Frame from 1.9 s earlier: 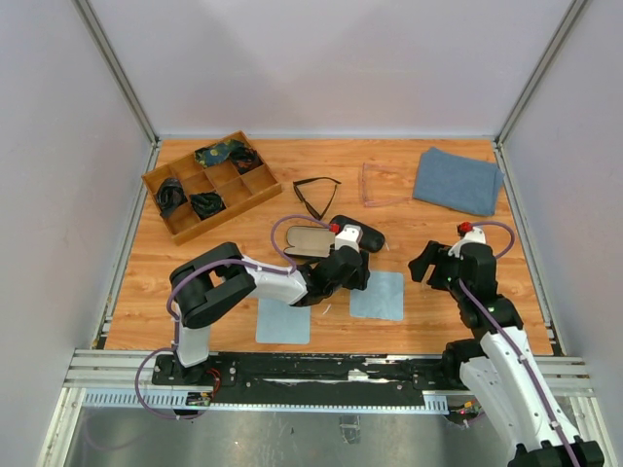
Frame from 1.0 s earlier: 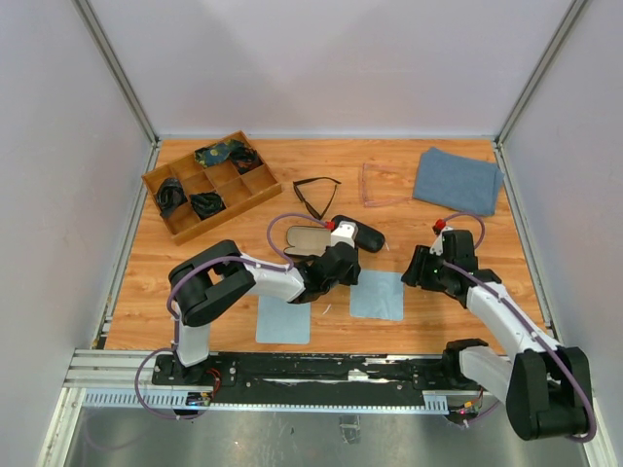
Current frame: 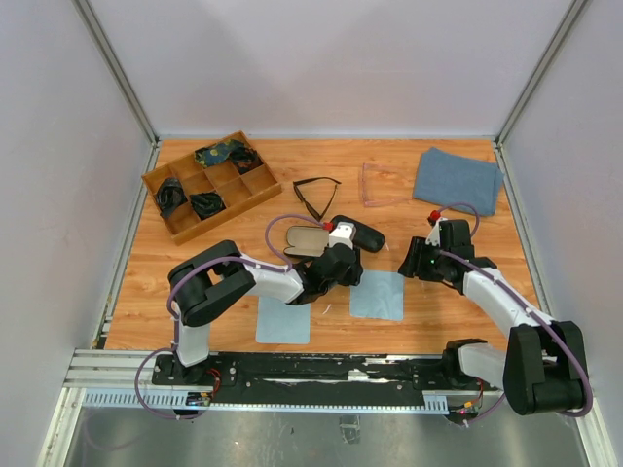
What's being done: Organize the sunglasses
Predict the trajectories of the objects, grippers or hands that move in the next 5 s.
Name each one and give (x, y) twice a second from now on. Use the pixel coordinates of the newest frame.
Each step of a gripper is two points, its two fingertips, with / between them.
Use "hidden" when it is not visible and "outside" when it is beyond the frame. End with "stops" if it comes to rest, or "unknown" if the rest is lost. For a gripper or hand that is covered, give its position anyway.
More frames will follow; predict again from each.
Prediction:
robot's left gripper: (351, 267)/(362, 270) (353, 269)/(360, 271) (354, 270)/(356, 271) (356, 270)/(356, 271) (356, 271)/(357, 271) (357, 271)/(357, 271) (357, 271)/(357, 271) (359, 270)/(359, 270) (363, 273)/(363, 273) (363, 279)/(363, 279) (362, 284)/(362, 284)
robot's right gripper: (400, 270)/(414, 272) (399, 268)/(413, 270) (398, 270)/(411, 272) (395, 270)/(405, 272) (395, 270)/(401, 271) (394, 272)/(398, 272) (397, 271)/(398, 271) (398, 265)/(399, 265) (400, 270)/(401, 270) (401, 281)/(402, 281) (402, 286)/(403, 286)

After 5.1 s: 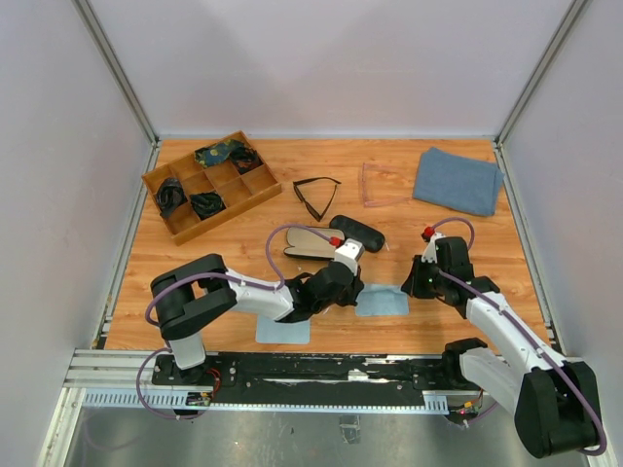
robot's left gripper: (363, 285)/(363, 285) (365, 290)/(365, 290) (365, 292)/(365, 292) (365, 295)/(365, 295) (363, 297)/(363, 297) (364, 299)/(364, 299) (364, 299)/(365, 299) (363, 298)/(366, 300) (356, 289)/(369, 295) (345, 284)/(358, 290) (346, 284)/(359, 290)
robot's right gripper: (403, 288)/(403, 288) (403, 291)/(404, 291) (404, 295)/(404, 295) (404, 297)/(404, 297) (404, 299)/(404, 299) (404, 300)/(404, 300) (402, 300)/(406, 301) (400, 299)/(409, 301) (398, 293)/(413, 295) (395, 287)/(408, 289) (396, 288)/(406, 289)

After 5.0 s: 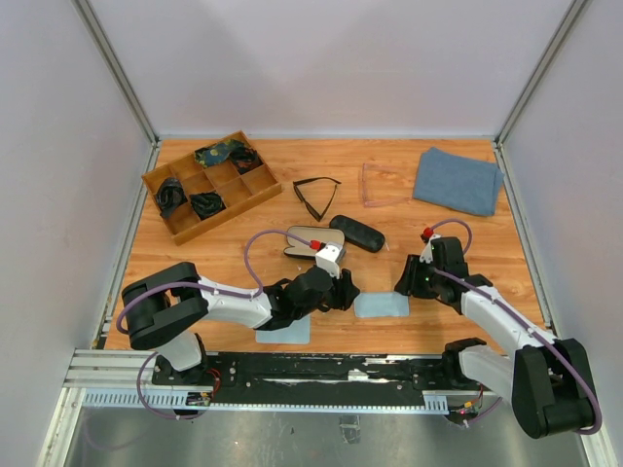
light blue cleaning cloth: (382, 305) (382, 305) (382, 305) (382, 305) (382, 305) (381, 302) (372, 285) (348, 271) (324, 258) (313, 255) (311, 257)
robot's left gripper: (346, 284)/(359, 290) (346, 284)/(359, 290) (349, 288)/(362, 294) (351, 291)/(364, 297) (354, 291)/(361, 294) (358, 292)/(358, 292) (352, 276)/(352, 276) (332, 265)/(332, 265) (299, 252)/(299, 252) (284, 248)/(284, 248) (285, 250)/(285, 250)
robot's right gripper: (396, 288)/(406, 289) (399, 290)/(404, 291) (402, 291)/(402, 291) (402, 292)/(403, 292) (402, 291)/(403, 292) (401, 285)/(401, 286) (398, 274)/(399, 274) (375, 255)/(376, 255) (348, 248)/(349, 248) (337, 245)/(338, 245) (335, 246)/(336, 245)

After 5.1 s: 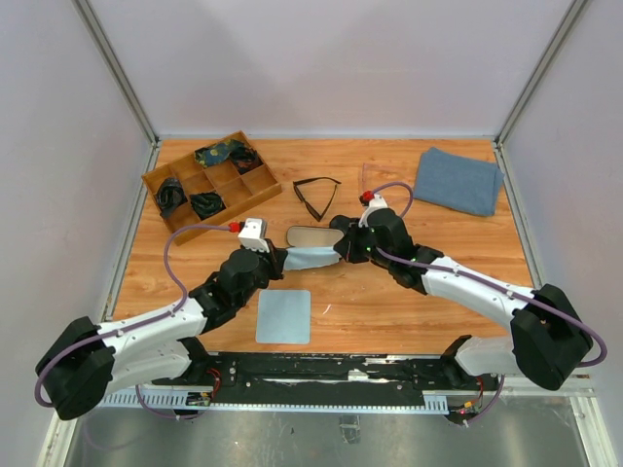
robot's left gripper: (285, 250)/(285, 250) (286, 251)/(286, 251) (285, 249)/(285, 249) (288, 240)/(288, 240) (289, 238)/(289, 238) (291, 237)/(291, 237) (292, 237)/(292, 237) (292, 239)/(292, 239) (293, 239)/(293, 239) (290, 239)/(295, 239) (274, 227)/(295, 228)
robot's right gripper: (335, 247)/(336, 246) (336, 249)/(337, 249) (336, 252)/(337, 252) (338, 243)/(339, 243) (338, 243)/(338, 243) (339, 240)/(340, 240) (338, 241)/(339, 241) (338, 241)/(339, 241) (337, 242)/(338, 242) (335, 242)/(341, 243) (341, 230)/(354, 230)

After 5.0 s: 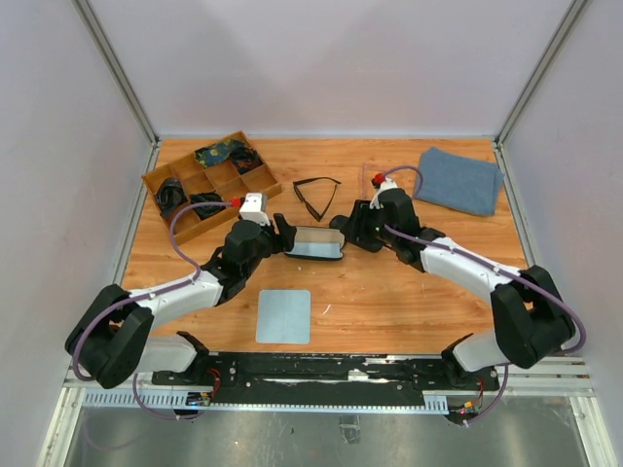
black sunglasses: (316, 197) (316, 197) (316, 197) (316, 197) (316, 197) (316, 197) (316, 195) (320, 181) (330, 189) (342, 220) (337, 240)
robot's left gripper: (273, 227)/(295, 227) (260, 233)/(289, 232) (253, 233)/(283, 230) (250, 239)/(278, 236) (245, 240)/(275, 237) (244, 239)/(274, 237) (243, 239)/(273, 237) (242, 238)/(272, 236) (241, 225)/(272, 223) (248, 222)/(281, 222) (269, 215)/(300, 219)
robot's right gripper: (342, 229)/(356, 229) (347, 233)/(367, 230) (326, 207)/(345, 201) (304, 195)/(319, 188) (298, 203)/(309, 197) (300, 204)/(306, 200) (304, 200)/(305, 199) (310, 193)/(311, 192) (321, 185)/(321, 184) (346, 250)/(346, 248) (341, 271)/(341, 270)

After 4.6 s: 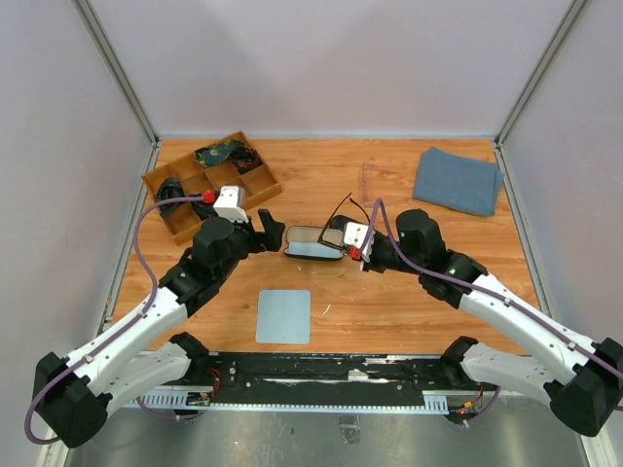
black sunglasses: (344, 224) (336, 242) (332, 255) (332, 263) (333, 268) (333, 267) (333, 264) (333, 261) (333, 259) (333, 261) (332, 267)
robot's left gripper: (250, 222)/(283, 223) (271, 214)/(302, 220) (286, 198)/(317, 207) (321, 202)/(349, 220) (322, 220)/(345, 244) (327, 234)/(345, 261) (332, 239)/(347, 266) (330, 217)/(352, 243) (292, 204)/(324, 220) (292, 217)/(323, 233) (313, 232)/(337, 254)
robot's right gripper: (346, 251)/(346, 250) (341, 272)/(341, 270) (339, 279)/(338, 278) (337, 287)/(337, 285) (339, 289)/(339, 288) (341, 285)/(341, 284) (342, 284)/(341, 283) (341, 282)/(341, 281) stops

